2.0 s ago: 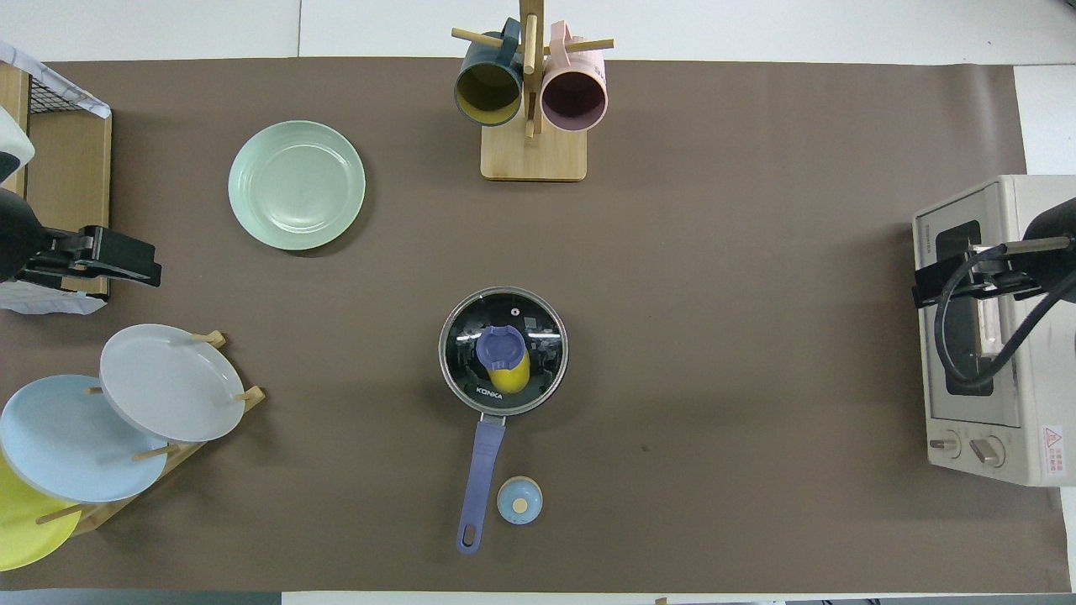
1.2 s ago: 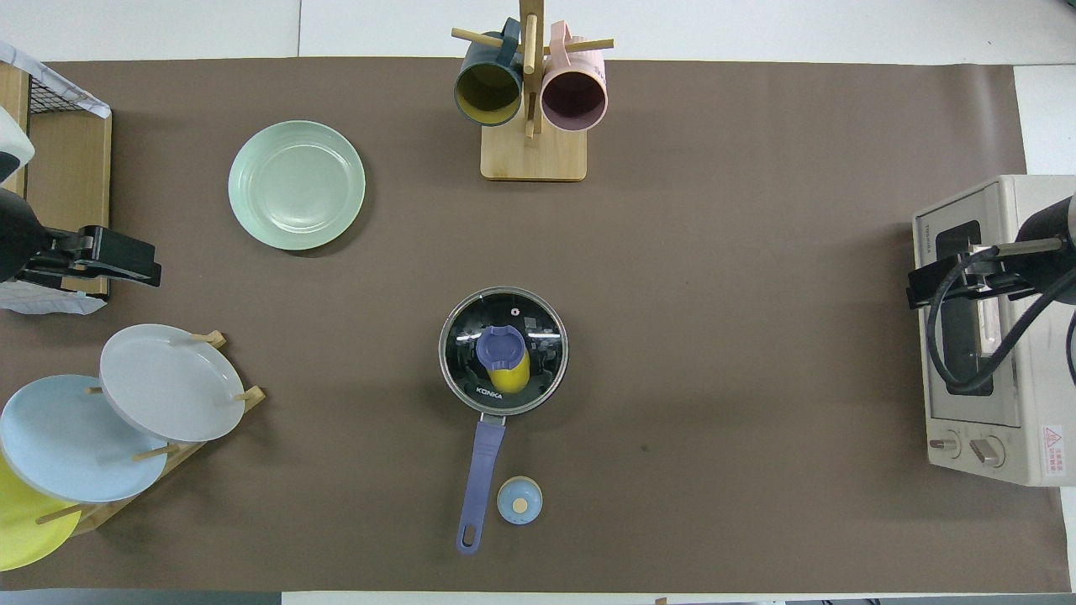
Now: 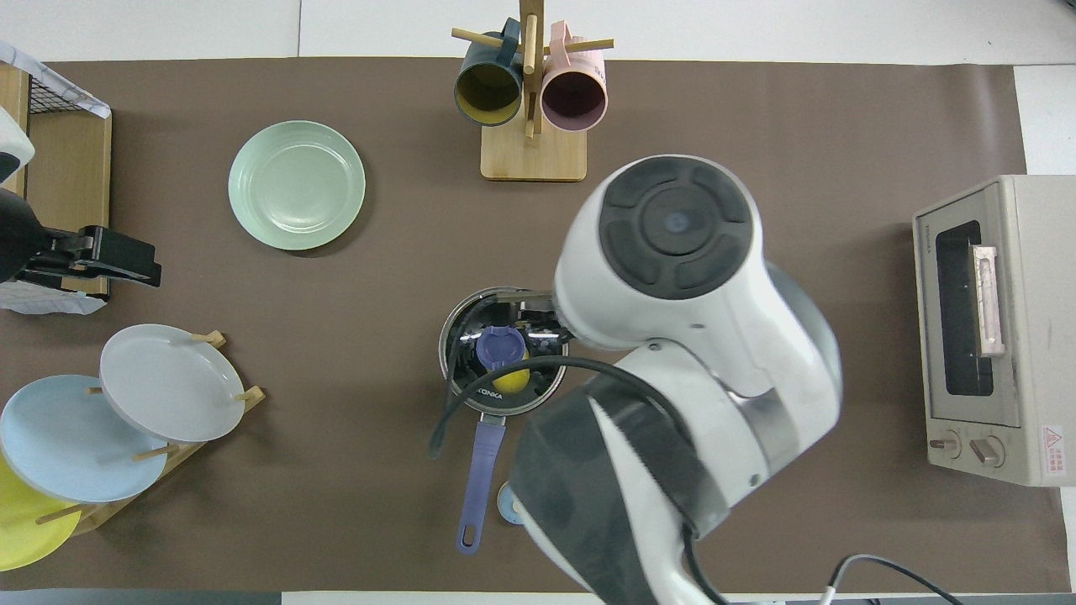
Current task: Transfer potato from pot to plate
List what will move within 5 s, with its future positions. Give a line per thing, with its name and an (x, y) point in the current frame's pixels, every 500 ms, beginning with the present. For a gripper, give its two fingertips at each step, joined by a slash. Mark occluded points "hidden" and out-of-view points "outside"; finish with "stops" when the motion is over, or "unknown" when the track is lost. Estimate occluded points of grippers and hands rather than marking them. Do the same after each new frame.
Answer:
glass lid with blue knob: (503, 350) (503, 350) (503, 350) (503, 350) (503, 350) (503, 350) hidden (622, 262) (714, 244) (769, 246) (777, 258)
robot's left gripper: (149, 273)/(55, 275) (149, 273)/(55, 275) (149, 273)/(55, 275) (150, 273)/(56, 275) (150, 273)/(56, 275) (148, 273)/(55, 275) (148, 272)/(54, 274) (158, 271)/(64, 272) (301, 271)/(209, 279) (469, 305)/(395, 321) (505, 317)/(440, 335)
robot's right gripper: (622, 322)/(539, 321) (526, 336)/(450, 337) (535, 342)/(468, 346) (537, 344)/(470, 347) (531, 342)/(472, 345) (525, 343)/(479, 345) (528, 333)/(480, 335) (637, 256)/(588, 266) (746, 224)/(700, 240) (799, 226)/(759, 243) (803, 241)/(764, 257)

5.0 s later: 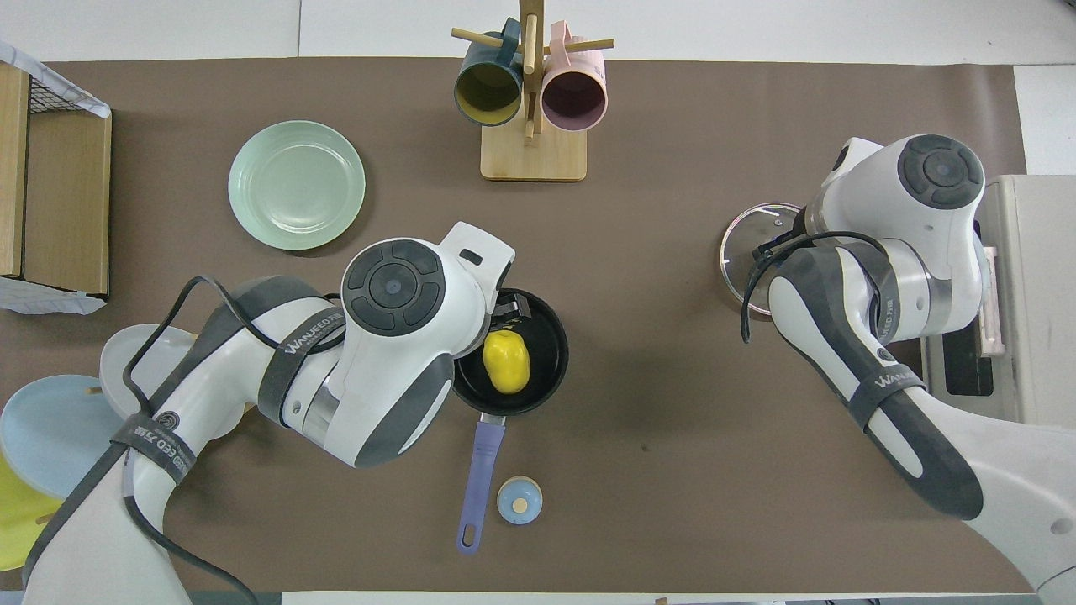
yellow potato: (506, 361) (506, 361) (506, 361) (506, 361) (507, 359) (462, 324) (298, 231) (268, 181) (291, 179) (298, 192) (301, 192)
robot's left gripper: (505, 316)/(440, 335) (517, 330)/(456, 350) (526, 347)/(468, 368) (532, 350)/(475, 371) (522, 348)/(486, 362) (520, 316)/(480, 332) (311, 205)/(262, 217) (285, 164)/(245, 171) (305, 170)/(268, 176) (311, 185)/(271, 191) (243, 143)/(175, 155)
robot's right gripper: (804, 242)/(765, 258) (815, 239)/(761, 261) (868, 226)/(800, 251) (952, 240)/(864, 258) (984, 271)/(890, 287) (992, 279)/(897, 293) (1011, 296)/(914, 304) (1008, 297)/(911, 305) (1005, 298)/(908, 307) (1011, 298)/(913, 306) (1050, 295)/(952, 297)

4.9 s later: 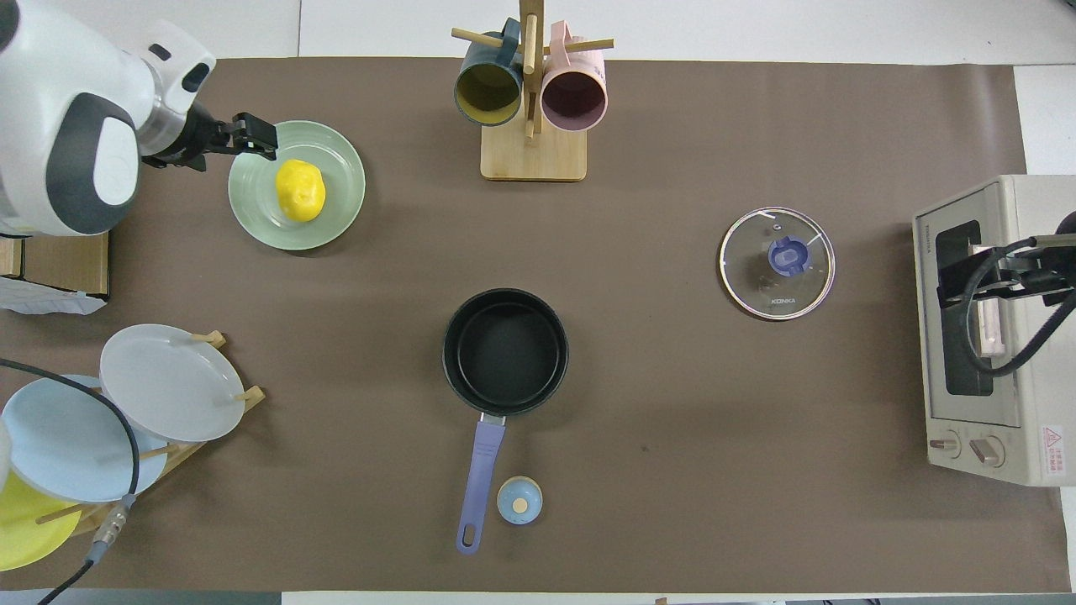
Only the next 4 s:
robot's left gripper: (266, 149)/(201, 160) (146, 191)/(56, 204) (158, 265)/(67, 271) (146, 269)/(53, 274) stops
robot's right gripper: (1043, 295)/(945, 298) (1062, 294)/(964, 294) stops

